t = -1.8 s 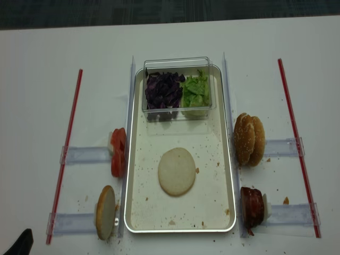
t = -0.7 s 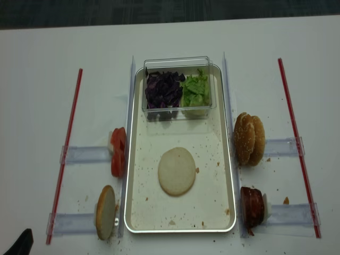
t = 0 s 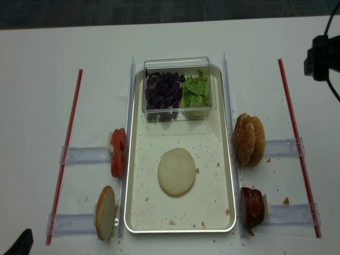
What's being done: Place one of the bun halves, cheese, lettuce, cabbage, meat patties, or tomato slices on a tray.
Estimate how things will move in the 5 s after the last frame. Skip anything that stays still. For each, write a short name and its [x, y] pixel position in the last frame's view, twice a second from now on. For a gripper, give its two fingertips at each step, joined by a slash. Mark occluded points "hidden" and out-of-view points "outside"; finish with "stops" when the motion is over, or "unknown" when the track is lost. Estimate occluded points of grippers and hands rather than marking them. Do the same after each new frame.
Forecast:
robot's right gripper: [327, 66]/outside [291, 52]/[328, 52] [283, 63]/[317, 62] [273, 62]/[306, 62] [237, 67]/[265, 65] [195, 74]/[223, 68] [182, 74]/[209, 67] [174, 72]/[200, 65] [171, 72]/[194, 67] [170, 76]/[190, 71] [168, 82]/[188, 78]

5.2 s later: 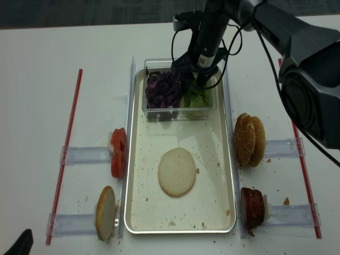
green lettuce leaf: [195, 91] [195, 93] [195, 92] [195, 90] [196, 82] [195, 74] [194, 70] [192, 73] [192, 78] [185, 112] [176, 143]
robot's right gripper: [170, 83]/[188, 79] [176, 84]/[188, 81] [183, 83]/[186, 82] [185, 83]/[187, 82] [183, 69]/[185, 68] [179, 47]/[181, 46] [177, 42]/[179, 41] [168, 45]/[170, 44] [166, 41]/[168, 41] [161, 76]/[163, 75] [136, 130]/[138, 128]

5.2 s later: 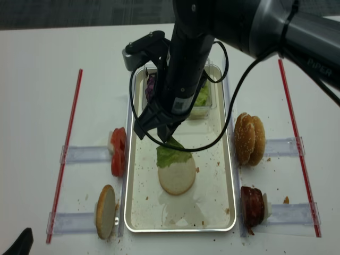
green lettuce leaf: [173, 152] [170, 161] [172, 171] [175, 179] [178, 178] [176, 177] [176, 176] [176, 175] stops
robot's right gripper: [134, 131]/[136, 129] [130, 135]/[133, 134] [133, 147]/[135, 146] [141, 155]/[143, 154] [142, 153]/[144, 151] [139, 146]/[141, 145] [140, 149]/[142, 148] [144, 147]/[148, 144] [134, 153]/[156, 135] [134, 154]/[158, 134] [128, 127]/[152, 105]

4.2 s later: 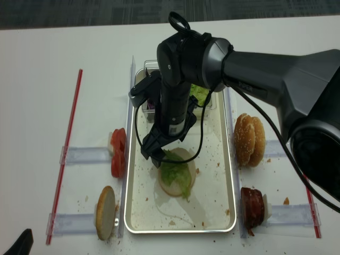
robot's right gripper: [133, 154]/[157, 134] [135, 149]/[159, 129] [124, 120]/[148, 97] [127, 92]/[149, 69] [146, 78]/[166, 56] [201, 46]/[224, 31] [267, 24]/[294, 16] [307, 18]/[336, 13] [299, 17]/[327, 15] [310, 42]/outside [332, 73]/outside

